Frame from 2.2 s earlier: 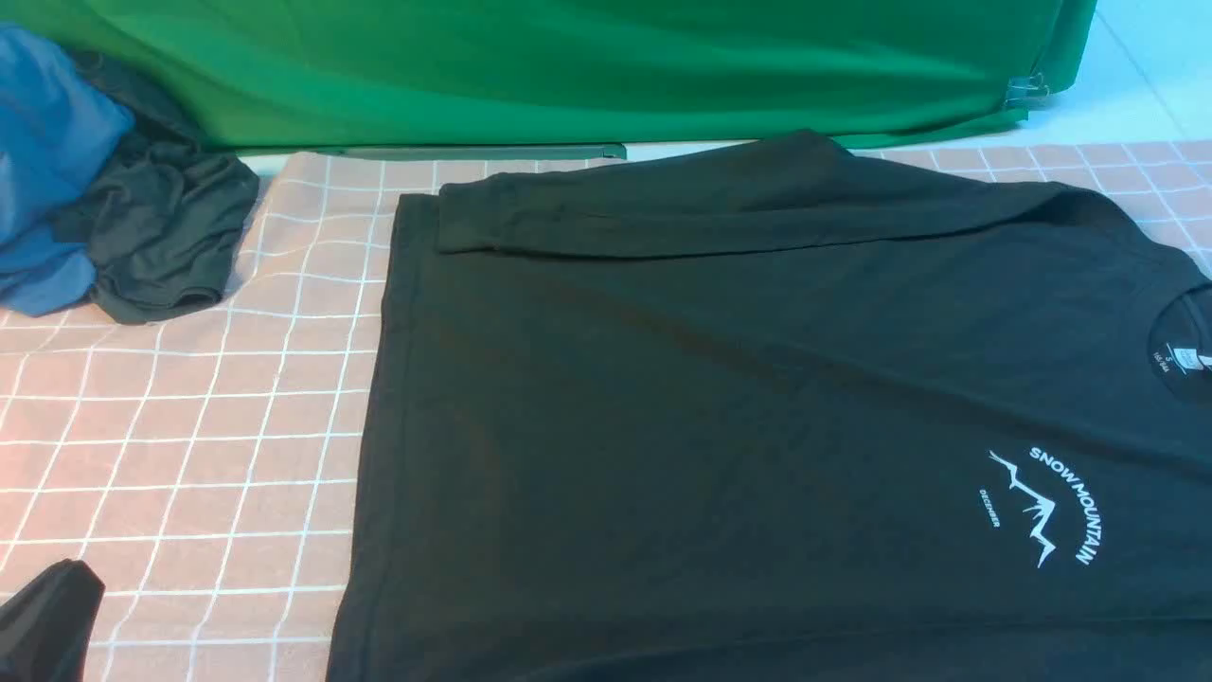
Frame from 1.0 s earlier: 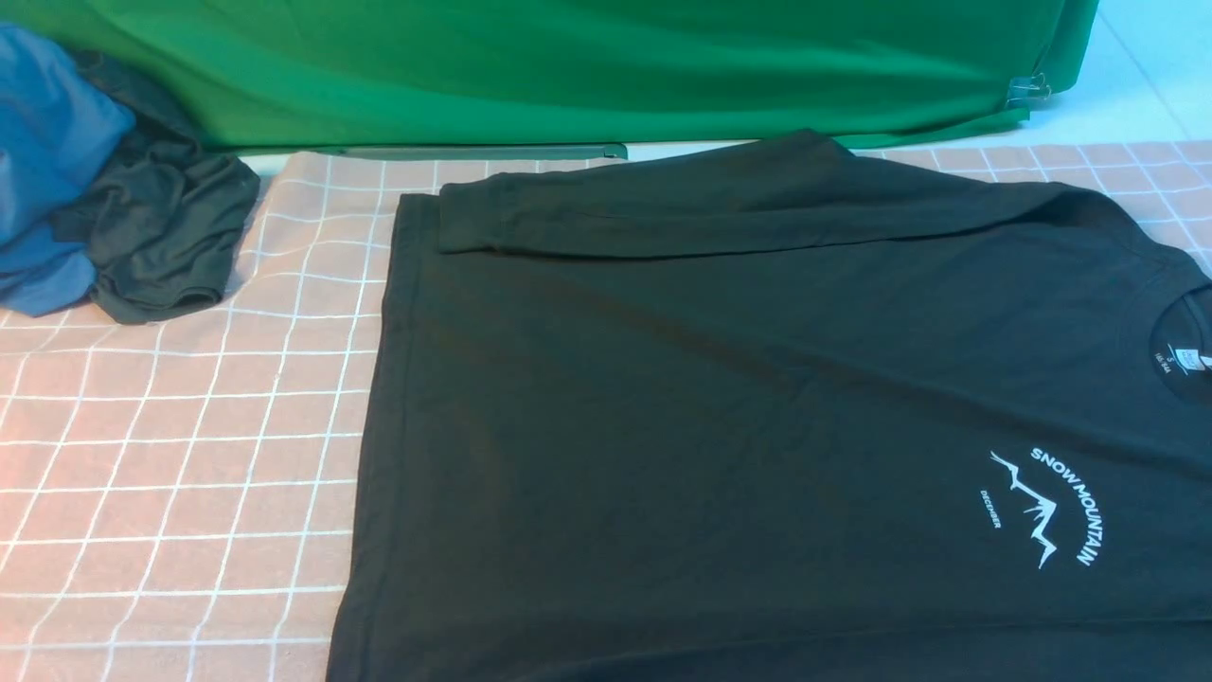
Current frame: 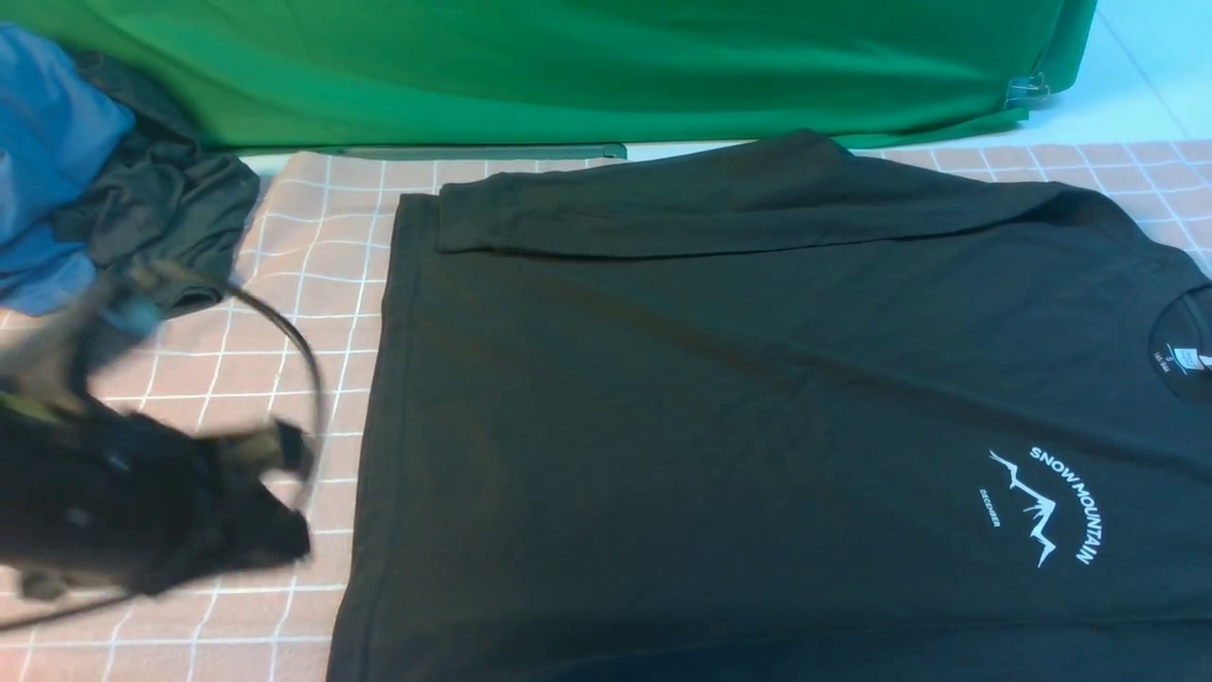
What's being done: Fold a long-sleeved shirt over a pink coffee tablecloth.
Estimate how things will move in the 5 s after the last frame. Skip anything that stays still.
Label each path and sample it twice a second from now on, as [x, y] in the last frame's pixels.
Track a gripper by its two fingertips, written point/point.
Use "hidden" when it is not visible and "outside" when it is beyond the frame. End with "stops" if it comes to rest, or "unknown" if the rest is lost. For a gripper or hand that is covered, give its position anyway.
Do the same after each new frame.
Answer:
robot's left gripper: [284, 532]/[286, 531] outside outside outside [468, 554]/[474, 556] [385, 303]/[390, 303] [405, 250]/[410, 251] [421, 255]/[466, 253] [914, 611]/[931, 616] [945, 622]/[1057, 640] [991, 619]/[1013, 621]

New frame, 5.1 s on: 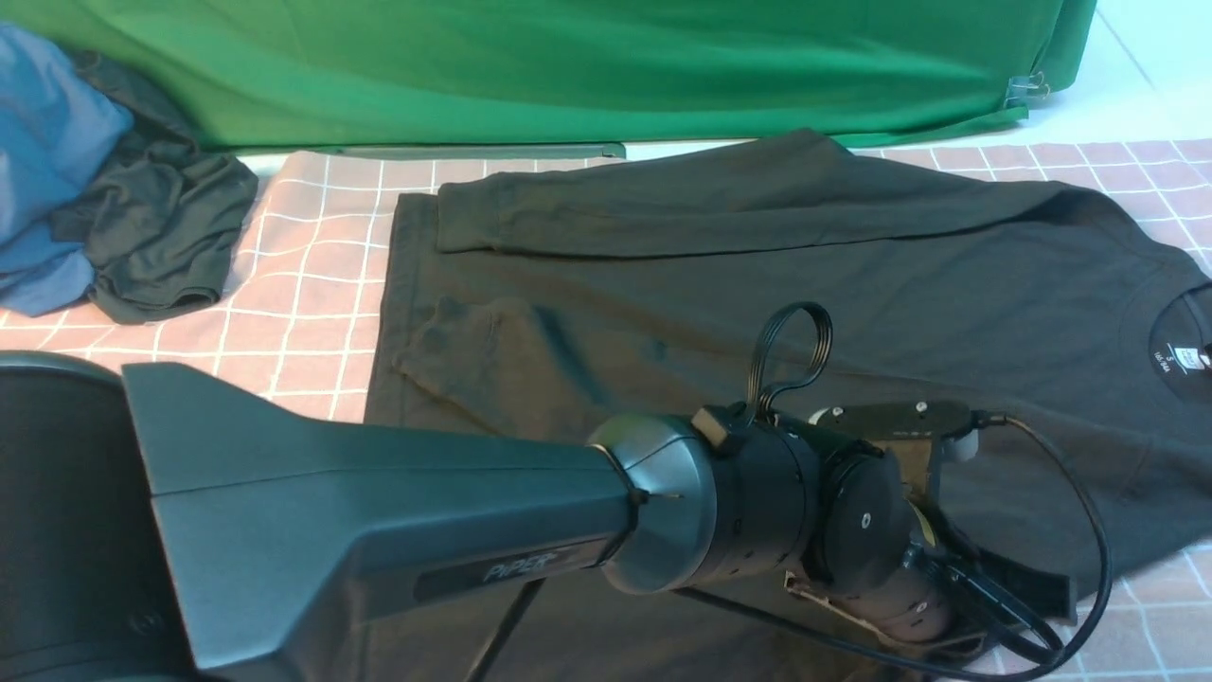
robot's left gripper: [998, 638]/[1003, 638] outside [957, 641]/[1047, 659] [988, 641]/[1049, 651] outside outside [566, 228]/[569, 227] [435, 203]/[471, 191] [435, 236]/[483, 223] [459, 228]/[462, 227] [454, 191]/[458, 190]
robot's right gripper: outside outside outside outside outside outside outside outside outside outside [1202, 378]/[1210, 377]

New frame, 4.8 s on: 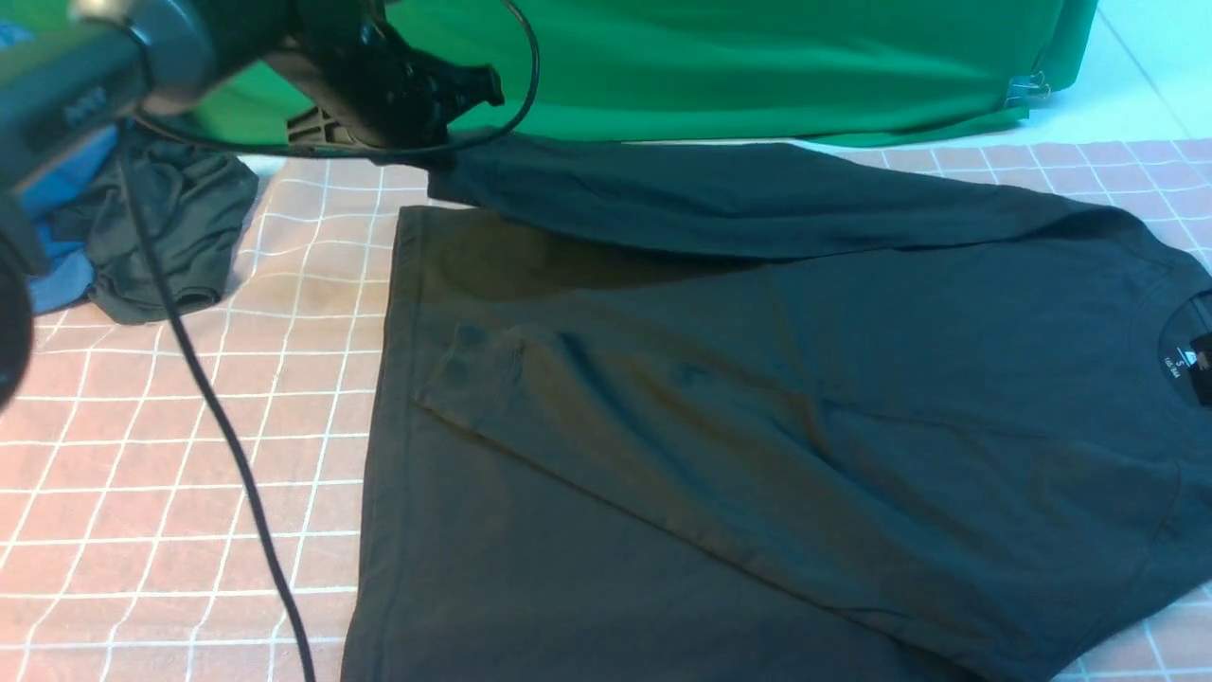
robot's left gripper: [446, 156]/[450, 155] [453, 222]/[457, 221] [419, 301]/[425, 300] [410, 404]/[415, 403] [387, 409]/[427, 405] [530, 374]/[553, 373] [548, 413]/[560, 413] [548, 415]/[559, 415] [547, 423]/[559, 423] [541, 429]/[553, 428] [508, 364]/[521, 364]
robot's right gripper: [1204, 379]/outside [1200, 374]/[1207, 373] [1199, 372]/[1208, 370] [1196, 371]/[1207, 370] [1209, 300]/outside [1087, 260]/[1098, 261] [1005, 266]/[1057, 273] [1030, 186]/[1036, 186] [992, 247]/[1053, 255] [987, 256]/[1032, 264] [1023, 251]/[1028, 252]

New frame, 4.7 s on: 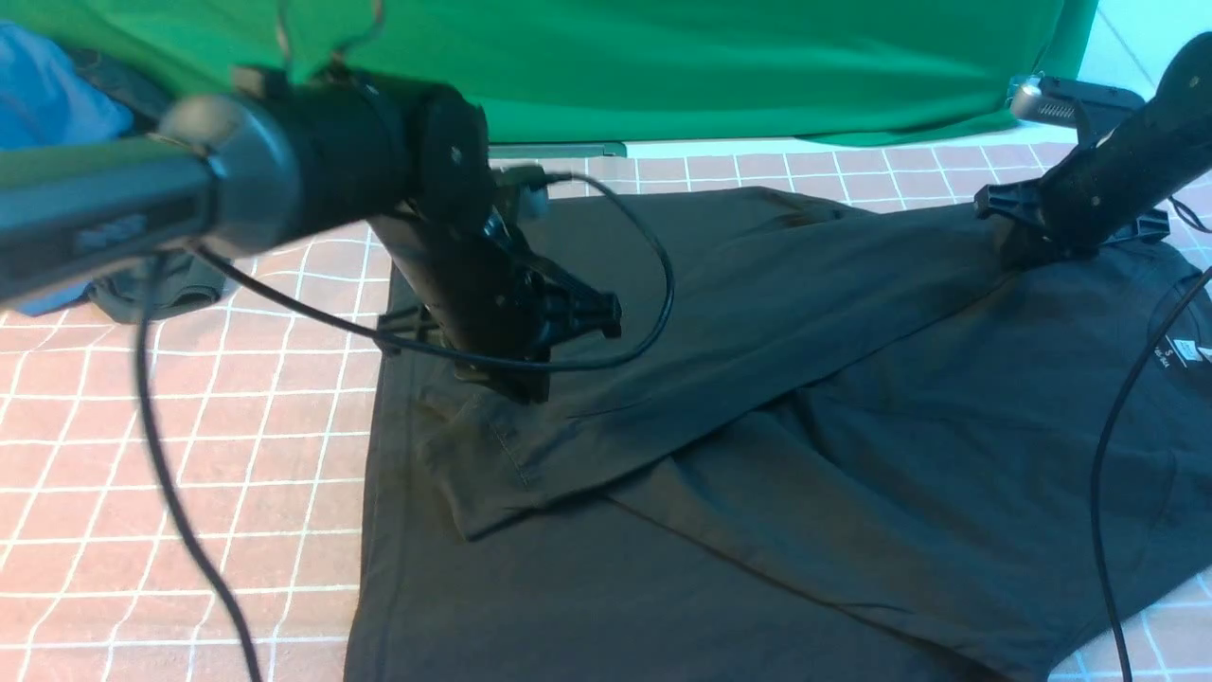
dark long-sleeved shirt: [782, 445] [782, 445] [782, 445] [782, 445] [779, 446] [764, 454] [720, 474] [708, 479] [708, 479] [709, 455] [710, 431]
robot's left gripper: [536, 391]/[549, 391] [494, 387]/[508, 387] [375, 650]/[391, 648] outside outside outside outside outside outside outside [208, 492]/[217, 489]
robot's right gripper: [1003, 259]/[1015, 261] [1040, 252]/[1050, 253] [1058, 287]/[1087, 289] [1131, 207]/[1137, 207] [1163, 166]/[1172, 166] [1176, 268]/[1193, 267] [1136, 618]/[1179, 612] [1025, 678]/[1111, 644] outside/[1062, 674] outside [1028, 602]/[1032, 597]

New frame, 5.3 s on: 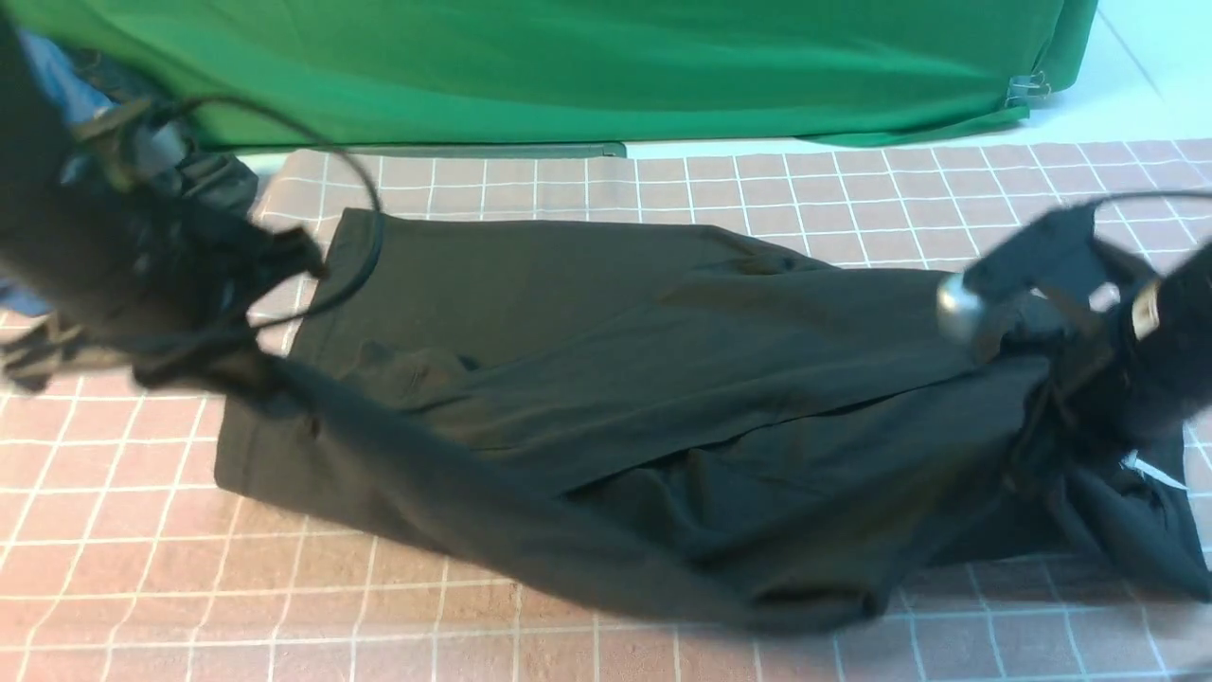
dark long-sleeved shirt: [710, 417] [698, 367] [699, 349] [697, 347] [696, 340] [695, 332] stops
robot's left gripper: [249, 381]/[258, 378] [276, 227]/[282, 224] [307, 230]/[313, 226] [311, 231]/[317, 228] [310, 226]/[316, 222] [291, 193]/[297, 190] [286, 213]/[293, 209] [268, 223]/[302, 207] [465, 301]/[466, 301] [473, 238]/[475, 238] [434, 164]/[436, 163]
robot's right gripper: [1021, 456]/[1025, 453] [980, 301]/[984, 299] [909, 237]/[957, 212] [772, 305]/[793, 250] [765, 279]/[767, 272] [775, 223]/[779, 216] [771, 209]/[777, 202] [754, 195]/[787, 166] [787, 107]/[791, 104] [792, 132]/[796, 129] [781, 193]/[785, 191]

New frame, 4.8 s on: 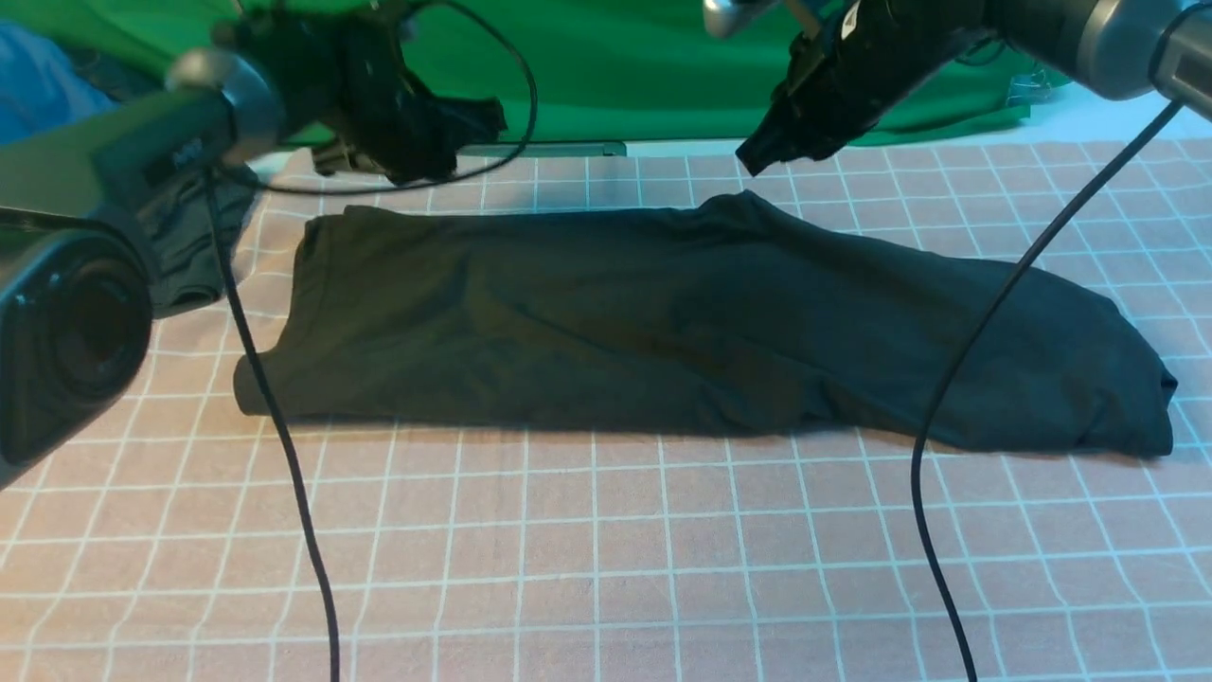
robot's left gripper: [449, 164]/[450, 164] [416, 232]/[418, 232] [342, 284]/[344, 284] [378, 363]/[380, 362] [383, 365]/[384, 365] [380, 363]/[382, 362] [450, 344]/[452, 343] [455, 411]/[456, 410] [428, 383]/[430, 382] [328, 375]/[330, 374] [296, 410]/[298, 410]
robot's right gripper: [774, 147]/[778, 144] [871, 232]/[875, 230] [1138, 361]/[1153, 361] [1112, 425]/[1166, 427] [1182, 415]/[1190, 414] [1209, 397]/outside [909, 177]/[913, 177] [745, 246]/[748, 245] [891, 154]/[895, 153] [1099, 251]/[1140, 247] [1122, 342]/outside

